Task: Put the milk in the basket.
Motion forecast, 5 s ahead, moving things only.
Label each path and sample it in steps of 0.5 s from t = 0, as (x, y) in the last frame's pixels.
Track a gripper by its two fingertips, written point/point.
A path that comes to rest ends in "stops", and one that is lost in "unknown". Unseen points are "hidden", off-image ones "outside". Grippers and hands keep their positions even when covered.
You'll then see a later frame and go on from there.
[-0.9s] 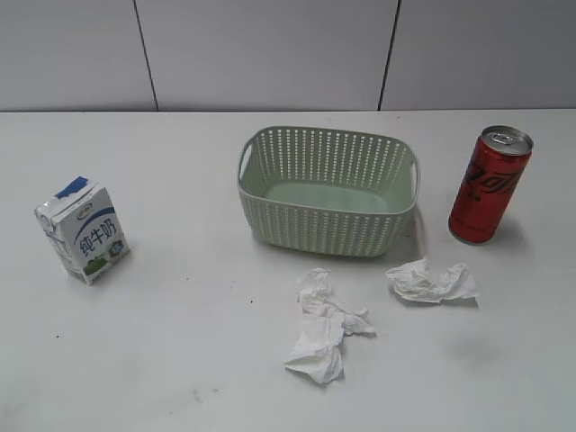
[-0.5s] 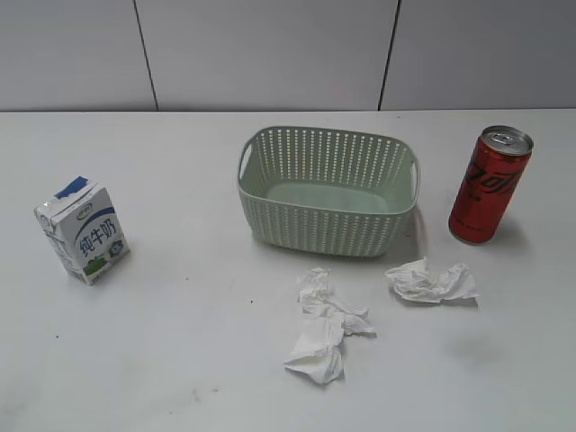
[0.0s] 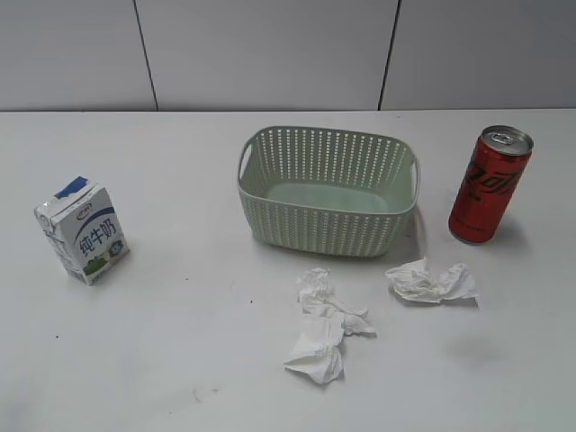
white and blue milk carton: (83, 230) (83, 230) (83, 231) (83, 232) (100, 195) (185, 81) (317, 136) (310, 180) (305, 185) stops
robot's left gripper: outside outside (50, 178)/(89, 201) (64, 230)/(97, 252) (62, 213)/(80, 226) (188, 27)/(208, 44) (300, 140)/(312, 160) (299, 160)/(318, 194) (238, 41)/(276, 81) (5, 63)/(54, 78) outside

